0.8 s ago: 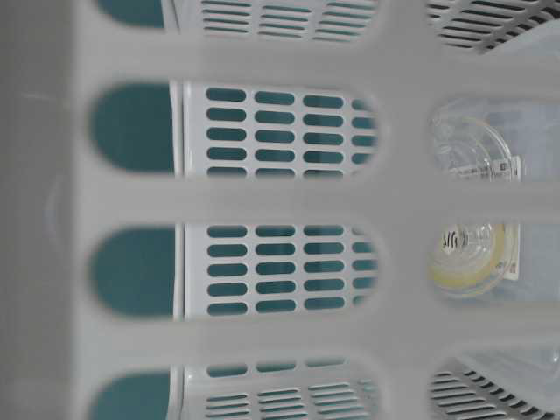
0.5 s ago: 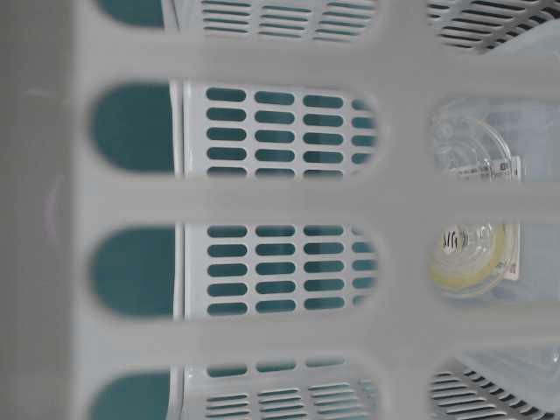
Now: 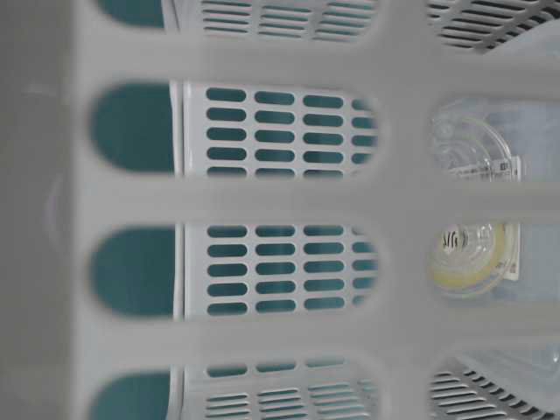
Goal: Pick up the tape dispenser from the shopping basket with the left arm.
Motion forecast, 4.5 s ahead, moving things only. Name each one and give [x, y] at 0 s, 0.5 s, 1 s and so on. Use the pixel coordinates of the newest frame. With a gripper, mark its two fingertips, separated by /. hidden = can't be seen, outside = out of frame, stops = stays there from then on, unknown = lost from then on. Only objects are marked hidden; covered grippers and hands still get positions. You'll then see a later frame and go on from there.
clear tape dispenser with yellowish tape: [458, 207] [458, 207] [458, 207] [260, 207] [91, 207] hidden hidden hidden hidden hidden
black robot gripper: outside [210, 304]/[207, 280] [438, 265]/[417, 239] [237, 243]/[224, 219] [63, 226]/[56, 203] outside outside outside outside outside

